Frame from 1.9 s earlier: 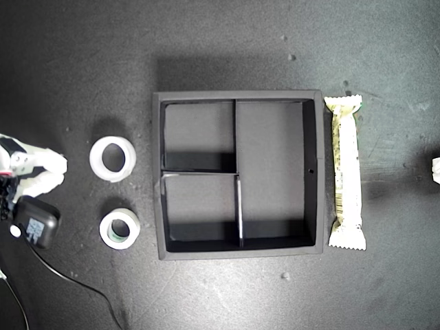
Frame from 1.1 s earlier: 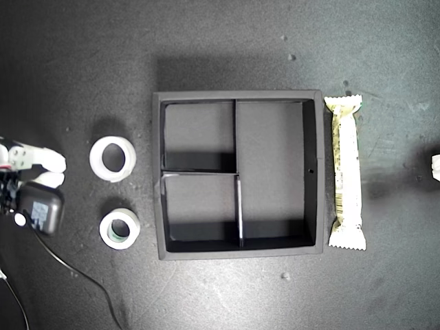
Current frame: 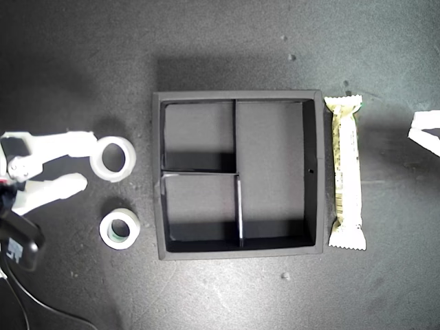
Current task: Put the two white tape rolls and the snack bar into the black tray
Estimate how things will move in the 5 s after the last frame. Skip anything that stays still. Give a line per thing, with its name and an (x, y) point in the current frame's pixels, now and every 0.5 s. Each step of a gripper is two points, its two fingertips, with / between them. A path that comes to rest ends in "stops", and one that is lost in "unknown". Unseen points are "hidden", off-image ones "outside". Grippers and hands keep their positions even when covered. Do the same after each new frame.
large white tape roll: (113, 159) (113, 159) (103, 157) (110, 145) (117, 132) (147, 127) (181, 123) (191, 124) (183, 134) stops
yellow-green snack bar: (346, 173) (346, 173) (346, 173) (346, 173) (346, 173) (346, 173) (346, 173) (352, 173) (365, 186) (307, 203) (277, 204)
robot's left gripper: (87, 178)/(94, 157) (93, 189)/(104, 171) (92, 174)/(99, 161) (88, 151)/(89, 149) (108, 145)/(109, 143) (154, 142)/(155, 141) (181, 145)/(183, 144) (171, 143)/(172, 142) (169, 153)/(179, 139) (128, 173)/(140, 153) (115, 262)/(124, 246)
robot's right gripper: (407, 130)/(407, 130) (408, 129)/(408, 129) (407, 138)/(407, 138) (434, 128)/(434, 127) outside (397, 190)/(378, 179) (364, 195)/(343, 186) (345, 187)/(335, 183) (365, 204)/(359, 201) (290, 223)/(285, 221) (278, 240)/(258, 235)

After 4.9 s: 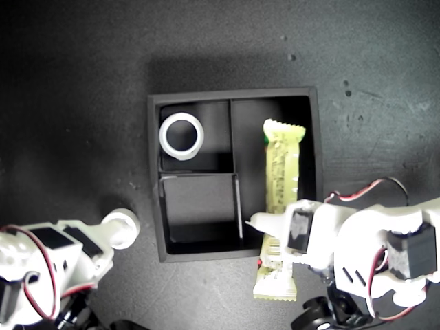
small white tape roll: (120, 228) (120, 228) (123, 229) (123, 227) (123, 227) (119, 233) (115, 239) (150, 230) (196, 217) stops
yellow-green snack bar: (280, 210) (262, 183) stops
robot's left gripper: (113, 256)/(123, 240) (108, 264)/(115, 248) (115, 258)/(121, 243) (112, 257)/(119, 243) (118, 260)/(125, 247) (114, 240)/(117, 231) (101, 249)/(102, 247) (167, 246)/(169, 244) (186, 232)/(187, 230) (183, 232)/(199, 208) (73, 193)/(74, 190)
robot's right gripper: (274, 230)/(263, 227) (330, 262)/(309, 259) (368, 285)/(356, 284) (365, 277)/(353, 275) (364, 272)/(352, 270) (365, 273)/(354, 272) outside (429, 174)/(429, 174) (406, 177)/(406, 176) (405, 174)/(405, 173) (425, 165)/(425, 158)

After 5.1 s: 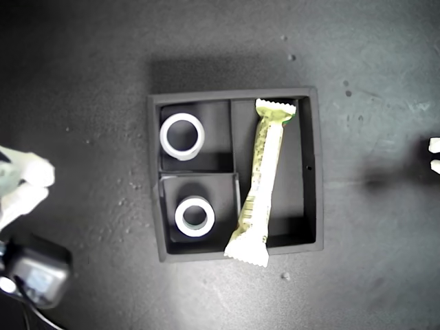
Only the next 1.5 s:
robot's left gripper: (43, 187)/(43, 186) (41, 173)/(41, 172) (51, 174)/(52, 174) (51, 172)/(51, 171)

